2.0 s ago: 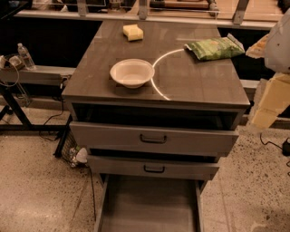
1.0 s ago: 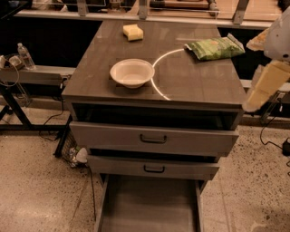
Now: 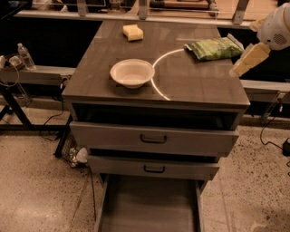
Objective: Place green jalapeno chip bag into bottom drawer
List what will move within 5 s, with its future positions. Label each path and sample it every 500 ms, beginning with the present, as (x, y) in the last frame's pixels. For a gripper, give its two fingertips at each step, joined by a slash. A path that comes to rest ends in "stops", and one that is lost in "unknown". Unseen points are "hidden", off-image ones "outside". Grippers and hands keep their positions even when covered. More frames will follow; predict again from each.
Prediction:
green jalapeno chip bag: (216, 48) (216, 48) (216, 48) (215, 48) (215, 48) (214, 48) (211, 46) (206, 45) (206, 44) (209, 43) (212, 42)
robot gripper: (233, 74)/(250, 26) (222, 68)/(244, 28) (210, 62)/(238, 29) (202, 59)/(232, 31) (199, 59)/(227, 34) (196, 60)/(221, 36) (197, 59)/(208, 43) (204, 52)/(208, 45) (209, 49)/(211, 45) (214, 47)/(215, 44) (218, 46)/(220, 42)

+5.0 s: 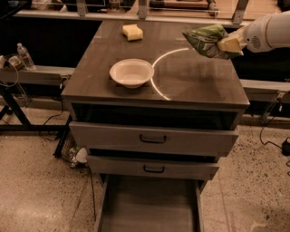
green jalapeno chip bag: (212, 42) (214, 51) (239, 60) (262, 67) (275, 72) (284, 89) (288, 130) (288, 170) (285, 193) (275, 198) (247, 207)
robot gripper: (218, 46)/(220, 42) (221, 55)/(222, 51) (249, 64)/(250, 60) (271, 70)/(273, 65) outside outside outside outside outside outside (264, 211)/(265, 197)

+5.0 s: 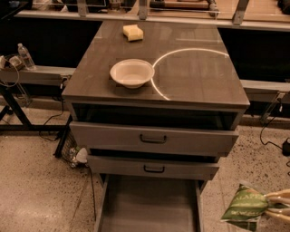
green jalapeno chip bag: (247, 207) (217, 210) (205, 208) (198, 207) (196, 207) (183, 212) (174, 215) (165, 215) (157, 213) (150, 212) (150, 219)
robot gripper: (264, 211)/(265, 197) (231, 214)/(232, 201) (218, 210)/(220, 199) (210, 209)/(213, 199) (208, 211)/(210, 200) (195, 217)/(197, 207) (184, 219)/(187, 209) (175, 219)/(178, 211) (167, 217)/(170, 209) (159, 215)/(163, 207) (157, 223)/(166, 196)

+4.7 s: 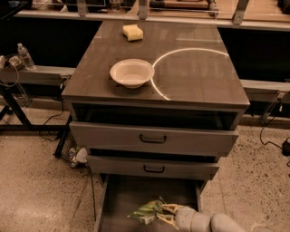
green jalapeno chip bag: (149, 212) (150, 223) (150, 227) stops
robot gripper: (157, 215)/(161, 206) (157, 227)/(169, 191) (163, 220)/(177, 190) (200, 203)/(204, 192) (213, 197)/(213, 191) (223, 189)/(224, 183) (251, 170)/(252, 164) (247, 162)/(249, 156) (247, 150)/(250, 145) (250, 128)/(253, 123) (267, 114)/(271, 110)

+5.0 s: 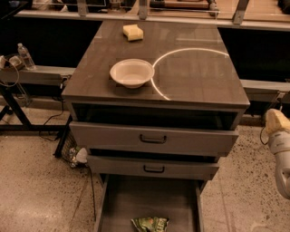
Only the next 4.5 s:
robot gripper: (267, 114)/(271, 110) (263, 109)/(267, 106) (272, 90)/(276, 87) (282, 72)/(287, 70) outside outside outside outside outside outside

